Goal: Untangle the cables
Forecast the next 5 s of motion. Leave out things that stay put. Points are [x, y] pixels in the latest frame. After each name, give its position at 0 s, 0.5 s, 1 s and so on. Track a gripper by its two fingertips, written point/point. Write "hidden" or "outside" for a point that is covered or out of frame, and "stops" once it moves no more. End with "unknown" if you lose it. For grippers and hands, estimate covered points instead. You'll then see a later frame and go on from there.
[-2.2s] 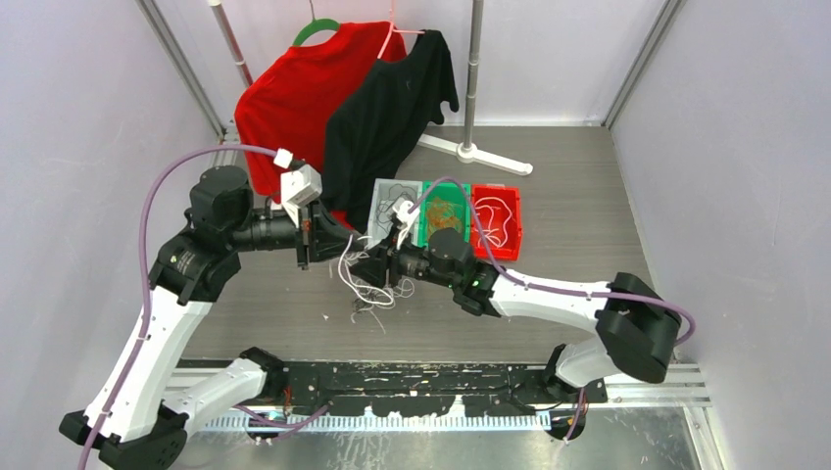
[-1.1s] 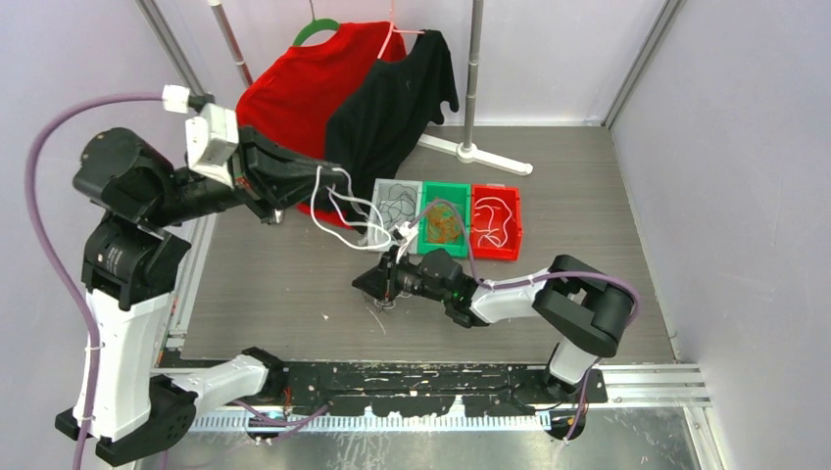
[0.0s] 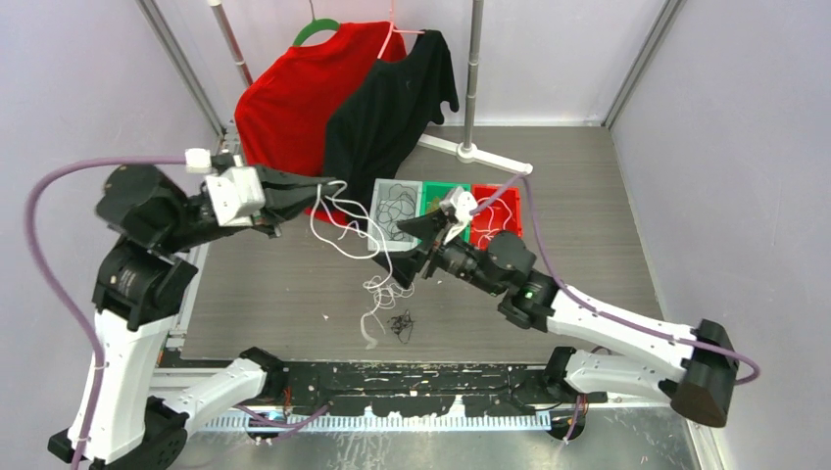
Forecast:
long white cable: [353, 238] [351, 243] [351, 252] [351, 256] [351, 256] [348, 261] [361, 244] [433, 202] [488, 160] [497, 175] [496, 200]
robot's left gripper: [338, 179]/[338, 180] [347, 201]/[347, 202] [348, 207]/[349, 208] [349, 211]/[349, 213] [349, 215]/[349, 216] [349, 215]/[349, 216] [350, 215]/[351, 217] [441, 169]/[443, 182] [456, 162]/[458, 209] [414, 194]/[416, 242] [350, 162]/[370, 206]
robot's right gripper: [373, 254]/[396, 224] [381, 256]/[403, 219] [347, 258]/[362, 220] [384, 230]/[403, 197] [381, 242]/[383, 206] [351, 249]/[367, 216] [366, 229]/[366, 228] [439, 164]/[440, 164] [516, 142]/[516, 142] [523, 164]/[524, 164] [527, 199]/[527, 199]

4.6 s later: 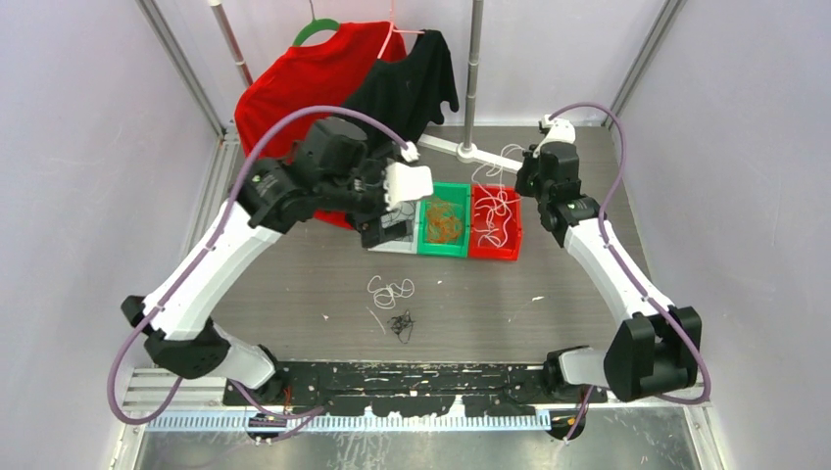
long white cable: [496, 186] [496, 206] [492, 214] [491, 218] [493, 213] [493, 214] [493, 221] stops
robot's left gripper: [397, 183]/[404, 232] [343, 166]/[364, 211] [312, 149]/[341, 187] [317, 155]/[345, 191] [320, 158]/[347, 195] [321, 158]/[347, 195] [311, 160]/[338, 198] [311, 161]/[337, 199] [313, 162]/[339, 200] [333, 232]/[350, 262] [322, 233]/[343, 256]
robot's right gripper: [521, 173]/[522, 173] [528, 203]/[528, 203] [507, 220]/[517, 221] [489, 208]/[509, 209] [519, 181]/[540, 188] [497, 194]/[506, 196] [496, 210]/[497, 211] [482, 203]/[505, 206] [508, 171]/[525, 176] [430, 237]/[455, 234] [377, 289]/[395, 281]

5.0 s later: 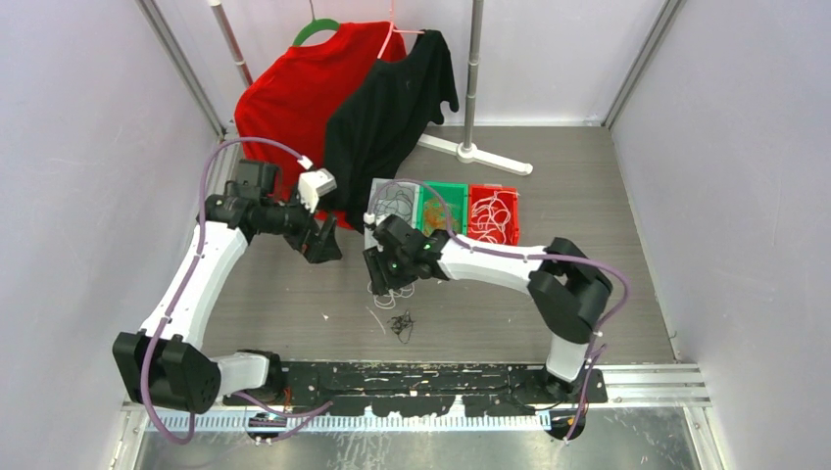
short white cable: [390, 291] [390, 291] [390, 291] [388, 288] [424, 223] [464, 204] [489, 219] stops
thin black cable: [401, 325] [401, 325] [401, 325] [401, 325] [401, 325] [401, 325] [401, 325] [401, 325] [401, 324] [395, 320] [377, 297]
robot's left gripper: [320, 232]/[341, 254] [313, 225]/[337, 245] [311, 221]/[335, 243] [303, 219]/[329, 239] [303, 219]/[329, 239] [303, 219]/[329, 240] [303, 220]/[329, 241] [302, 218]/[329, 238] [304, 221]/[330, 239] [307, 227]/[332, 246] [318, 237]/[336, 255]
robot's right gripper: [376, 290]/[392, 283] [386, 286]/[386, 286] [373, 265]/[393, 255] [389, 293]/[390, 293] [407, 232]/[407, 232] [480, 193]/[480, 193] [475, 194]/[512, 201] [449, 188]/[482, 195] [402, 321]/[417, 311] [402, 321]/[403, 320] [388, 299]/[388, 299]

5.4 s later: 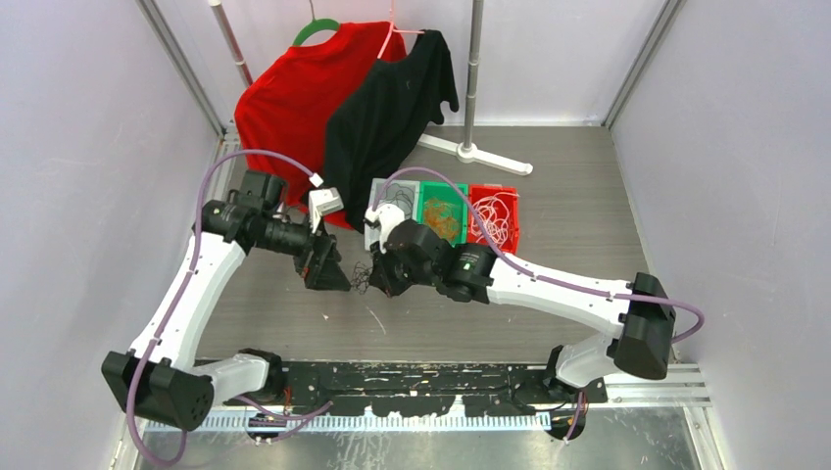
thin black cable: [361, 277] [354, 291] [351, 297] [352, 295] [350, 290] [348, 281] [344, 274] [344, 274] [344, 268] [351, 261] [361, 256]
robot's left gripper: [340, 259]/[350, 284] [351, 270]/[354, 292] [353, 277]/[353, 286] [355, 278]/[355, 280] [345, 257]/[346, 257] [341, 253]/[341, 254] [337, 254]/[338, 254] [340, 254]/[341, 255] [345, 251]/[345, 251] [349, 245]/[349, 246] [345, 232]/[345, 232]
robot's right gripper: [372, 281]/[372, 280] [364, 294]/[365, 294] [364, 295]/[365, 295] [364, 296]/[364, 296] [372, 284]/[383, 276] [367, 268]/[392, 251] [350, 262]/[375, 240] [342, 260]/[367, 238] [342, 249]/[365, 233] [354, 251]/[371, 243] [379, 258]/[397, 251]

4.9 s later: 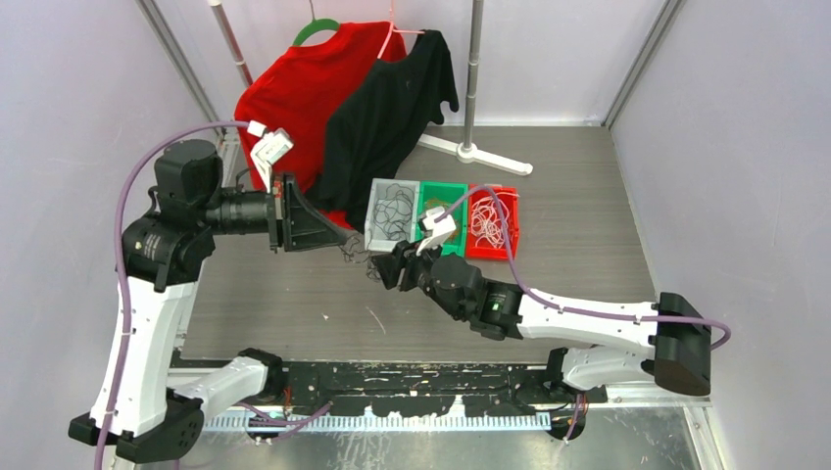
thin black cable: [360, 256] [339, 249] [347, 275] [350, 291] [348, 299] [345, 305] [353, 296] [442, 290] [373, 312] [357, 321] [348, 304]
robot's left gripper: [346, 236]/[347, 236] [324, 208]/[324, 209] [318, 230]/[319, 231] [328, 265]/[328, 266] [328, 273]/[328, 274] [326, 279]/[326, 280] [319, 267]/[319, 268] [321, 250]/[329, 283] [363, 256]/[369, 292] [372, 276]/[369, 311] [365, 280]/[364, 320]
robot's right gripper: [375, 256]/[393, 249] [403, 267]/[418, 264] [391, 247]/[416, 234] [355, 272]/[369, 238] [342, 297]/[349, 269] [364, 276]/[364, 276] [408, 260]/[408, 260] [411, 258]/[411, 258] [368, 261]/[368, 261] [353, 262]/[354, 262] [353, 258]/[353, 258]

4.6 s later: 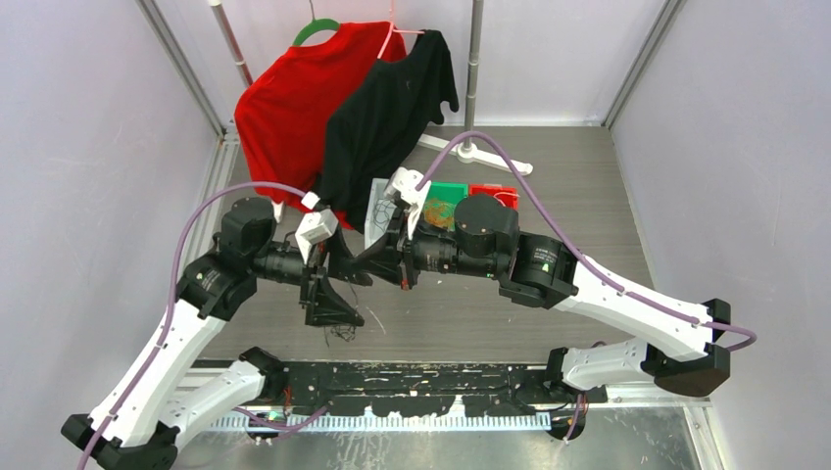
thin black cable: [343, 321] [350, 298] [367, 308] [379, 240] [390, 210] [391, 213] stops
robot's left gripper: [372, 284]/[365, 319] [356, 264]/[365, 304] [331, 240]/[355, 275] [302, 222]/[337, 244] [294, 226]/[329, 246] [294, 226]/[327, 249] [294, 227]/[326, 251] [296, 233]/[327, 256] [277, 220]/[310, 232] [286, 240]/[318, 244] [287, 238]/[319, 242]
robot's right gripper: [353, 262]/[353, 261] [354, 258]/[354, 258] [368, 253]/[368, 253] [387, 205]/[388, 205] [382, 152]/[382, 152] [390, 177]/[391, 177] [393, 205]/[394, 205] [378, 184]/[408, 174] [454, 183]/[495, 182] [580, 224]/[613, 248] [567, 231]/[597, 254]

